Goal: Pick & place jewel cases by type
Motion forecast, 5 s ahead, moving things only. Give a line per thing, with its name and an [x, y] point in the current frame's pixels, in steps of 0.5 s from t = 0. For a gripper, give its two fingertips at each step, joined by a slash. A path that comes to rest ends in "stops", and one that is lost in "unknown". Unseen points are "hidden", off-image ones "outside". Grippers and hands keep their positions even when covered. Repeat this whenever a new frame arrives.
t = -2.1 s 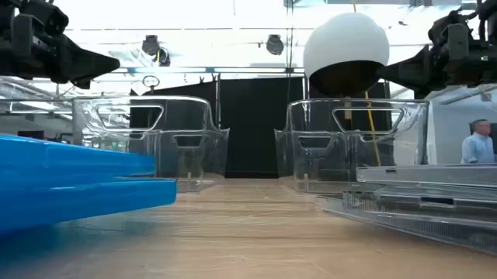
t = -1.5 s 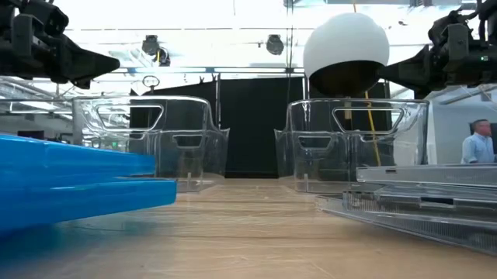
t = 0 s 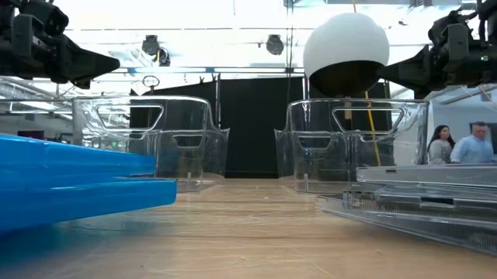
right gripper: [377, 71]/[379, 74] [377, 71]/[379, 74] [377, 71]/[379, 74] [377, 71]/[379, 74] [377, 71]/[379, 74] [378, 69]/[379, 71] [378, 57]/[380, 60] [363, 25]/[365, 28] outside outside outside

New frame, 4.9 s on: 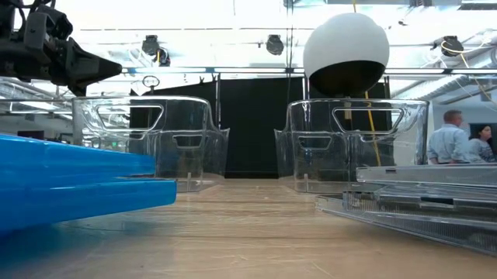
clear CD jewel case: [443, 175] [443, 175] [443, 175] [443, 175] [442, 175] [441, 175] [436, 168] [439, 137] [440, 120] hidden [323, 6]

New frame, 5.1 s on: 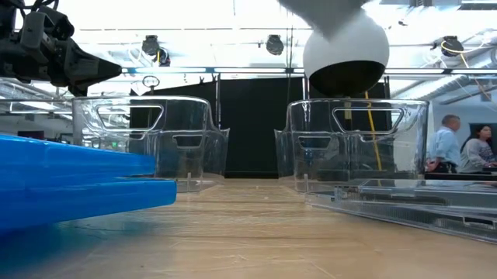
clear CD jewel case: [323, 6] [339, 62] [342, 111] [344, 130] [345, 144] [346, 158] [349, 184] stops
right gripper: outside [390, 40]/[377, 43] [378, 82]/[370, 87] [376, 108]/[369, 112] [375, 123]/[362, 128] [377, 122]/[346, 128] [376, 110]/[332, 112] [369, 90]/[326, 90] outside outside [334, 25]/[343, 17]

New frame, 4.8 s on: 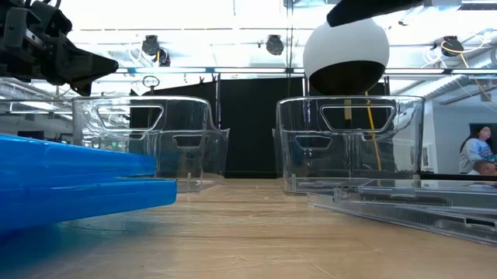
left gripper: [118, 64]/[116, 67] [115, 77]/[113, 80] [113, 57]/[112, 60] [114, 15]/[113, 19] outside outside outside outside outside outside outside
right gripper: [329, 20]/[342, 5] [342, 32]/[345, 35] [378, 25]/[381, 27] [415, 13]/[418, 17] [410, 10]/[413, 14] [407, 8]/[410, 12] [409, 7]/[412, 11] [415, 4]/[418, 8] [422, 1]/[425, 5] [422, 3]/[426, 7] [422, 6]/[426, 10]

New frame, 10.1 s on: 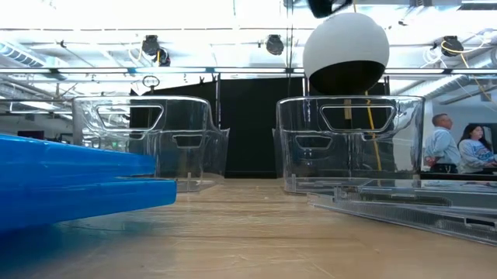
blue plastic disc case: [58, 160] [58, 160] [58, 160] [58, 160] [58, 160] [58, 160] [58, 160] [57, 160] [57, 160] [55, 163] [45, 151]
right gripper: outside [222, 0]/[225, 2] [205, 10]/[205, 20] [188, 21]/[185, 37] [183, 50]/[179, 63] [190, 111]/[190, 118] [168, 158]/[170, 162] [146, 162]/[149, 166] [137, 150]/[141, 155] [135, 146]/[139, 152] [133, 140]/[137, 147]

